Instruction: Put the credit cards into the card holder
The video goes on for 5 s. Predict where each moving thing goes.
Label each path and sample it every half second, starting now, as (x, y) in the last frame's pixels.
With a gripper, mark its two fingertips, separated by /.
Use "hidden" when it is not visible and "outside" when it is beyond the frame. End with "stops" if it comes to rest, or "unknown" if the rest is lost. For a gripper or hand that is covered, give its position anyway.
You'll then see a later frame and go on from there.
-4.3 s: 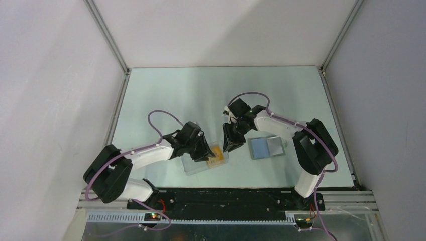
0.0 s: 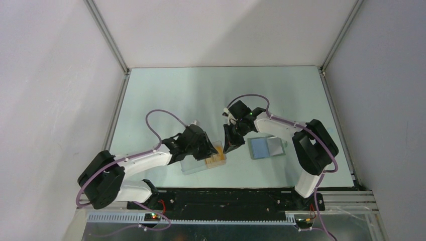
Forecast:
robot's left gripper: (211, 155)/(217, 152) (214, 154)/(217, 152) (213, 154)/(218, 152) (212, 155)/(216, 154) (219, 151)/(220, 150) (212, 155)/(216, 153) (212, 157)/(217, 155) (214, 156)/(216, 155) (219, 152)/(220, 151) (220, 153)/(222, 152) (213, 155)/(218, 153)

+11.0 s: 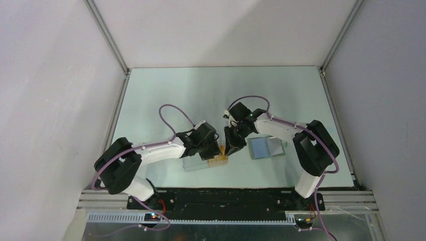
robot's left gripper: (214, 156)/(221, 153) (216, 156)/(221, 153) (219, 154)/(221, 153) (222, 152)/(224, 151) (203, 159)/(214, 154) (218, 154)/(228, 149) (213, 156)/(219, 153) (217, 155)/(218, 154) (218, 154)/(218, 154) (220, 153)/(220, 153) (228, 149)/(228, 149)

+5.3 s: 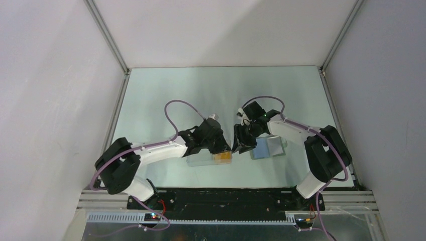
robot's left gripper: (230, 149)/(230, 149) (214, 154)/(222, 151) (203, 156)/(212, 152) (206, 157)/(211, 154) (210, 155)/(212, 154) (215, 153)/(215, 153) (216, 153)/(216, 153) (208, 153)/(209, 153) (214, 154)/(214, 154) stops
robot's right gripper: (232, 152)/(238, 152) (228, 151)/(238, 151) (223, 145)/(231, 144) (220, 152)/(227, 151) (220, 154)/(227, 153) (218, 154)/(224, 153) (221, 153)/(224, 153) (221, 152)/(225, 152) (220, 152)/(221, 152) (223, 147)/(228, 147) (226, 148)/(228, 148)

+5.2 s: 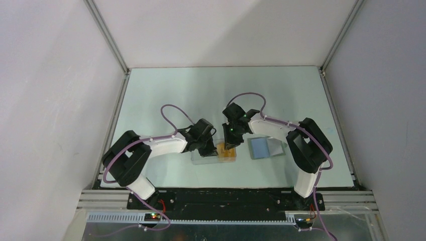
robot's right gripper: (225, 149)/(227, 149) (223, 148)/(224, 148) (219, 150)/(219, 150) (219, 150)/(222, 150) (220, 151)/(223, 152) (219, 151)/(221, 152) (220, 152)/(220, 152) (219, 152)/(223, 152) (219, 156)/(222, 156) (220, 155)/(220, 155) (226, 154)/(226, 154)

